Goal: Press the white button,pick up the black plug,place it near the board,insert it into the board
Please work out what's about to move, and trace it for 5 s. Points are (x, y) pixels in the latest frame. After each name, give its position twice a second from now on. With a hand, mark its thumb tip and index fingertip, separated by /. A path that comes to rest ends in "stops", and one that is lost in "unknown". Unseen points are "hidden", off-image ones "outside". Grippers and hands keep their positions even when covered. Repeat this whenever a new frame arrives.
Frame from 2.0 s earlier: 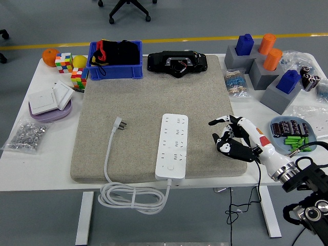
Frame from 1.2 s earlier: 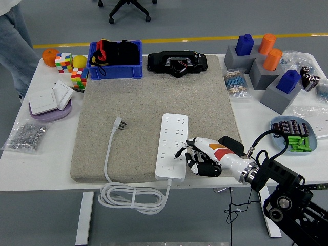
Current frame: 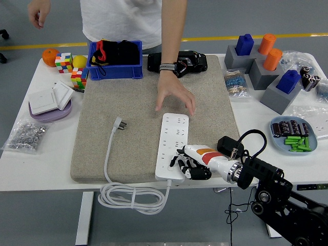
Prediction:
white power strip: (172, 147) (173, 148) (172, 147) (170, 144) (166, 138) (166, 137) (166, 138) (168, 139) (172, 142) stops
black plug adapter: (231, 147) (231, 147) (231, 147) (231, 147) (231, 147) (231, 147) (231, 146) (226, 142) (212, 134) (196, 135) (187, 136)
coiled white power cord: (131, 190) (131, 190) (131, 190) (127, 184) (115, 160) (114, 143) (109, 161) (112, 162) (117, 164) stops
white and black robot hand: (179, 161)/(171, 166) (179, 162)/(171, 169) (174, 141)/(165, 147) (186, 123)/(178, 123) (210, 144)/(212, 118) (220, 151)/(224, 125) (225, 156)/(226, 131) (224, 153)/(222, 131) (210, 145)/(208, 123) (196, 146)/(191, 124) (187, 146)/(182, 125)
human hand on the left: (41, 26)/(39, 28) (39, 32)/(38, 35) (96, 109)/(84, 121) (109, 138)/(101, 151) (101, 105)/(96, 114) (97, 88)/(94, 97) (100, 132)/(93, 143) (108, 149)/(99, 169) (108, 150)/(103, 167) (130, 134)/(122, 155) (165, 123)/(156, 155)
human hand on the right: (157, 110)/(192, 115) (161, 120)/(191, 124) (162, 119)/(191, 122) (161, 116)/(189, 119) (158, 112)/(186, 116) (157, 113)/(186, 115) (157, 113)/(186, 115) (158, 114)/(187, 116) (162, 116)/(191, 118) (168, 101)/(196, 106) (191, 42)/(204, 48)

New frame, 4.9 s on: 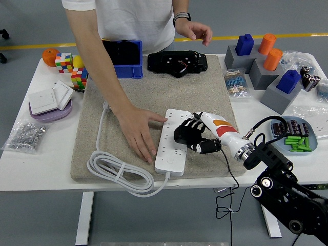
coiled white power cord: (118, 166) (118, 167) (118, 167) (118, 167) (118, 167) (118, 167) (122, 171) (128, 181) (130, 184) stops
white and black robot hand: (188, 146)/(182, 124) (186, 148)/(180, 127) (187, 145)/(181, 124) (187, 145)/(182, 124) (188, 146)/(183, 125) (188, 145)/(182, 125) (188, 145)/(183, 125) (189, 146)/(183, 125) (189, 147)/(181, 126) (185, 148)/(181, 120) (182, 140)/(184, 109)
human hand on the left: (167, 120)/(155, 154) (161, 137)/(158, 162) (162, 140)/(158, 165) (162, 141)/(158, 165) (162, 141)/(158, 166) (162, 141)/(158, 166) (163, 142)/(161, 167) stops
human hand on the right: (194, 38)/(207, 45) (180, 55)/(196, 57) stops

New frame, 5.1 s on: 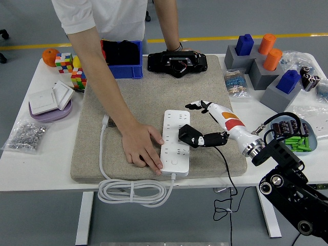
black plug adapter: (191, 135) (191, 135) (190, 136) (186, 136) (181, 136) (180, 137) (183, 135) stops
white and black robot hand: (182, 138)/(186, 107) (183, 151)/(183, 122) (178, 153)/(179, 128) (175, 155)/(174, 130) (169, 157)/(168, 134) (164, 160)/(161, 138) (165, 146)/(161, 122) (197, 128)/(197, 105) (251, 116)/(264, 92) (305, 105)/(325, 85) outside
human hand on the left: (163, 143)/(162, 168) (163, 143)/(162, 168) (163, 143)/(162, 168) (160, 144)/(160, 168) (158, 145)/(159, 168) (159, 145)/(160, 168) (162, 143)/(161, 167) (128, 101)/(132, 121) outside outside outside
human hand on the right: (180, 55)/(197, 57) (180, 55)/(197, 57) (180, 55)/(197, 57) (179, 55)/(196, 57) (179, 55)/(196, 57) (179, 55)/(196, 57) (180, 55)/(197, 57) (180, 55)/(197, 57) (136, 19)/(144, 18) (26, 26)/(34, 27) outside

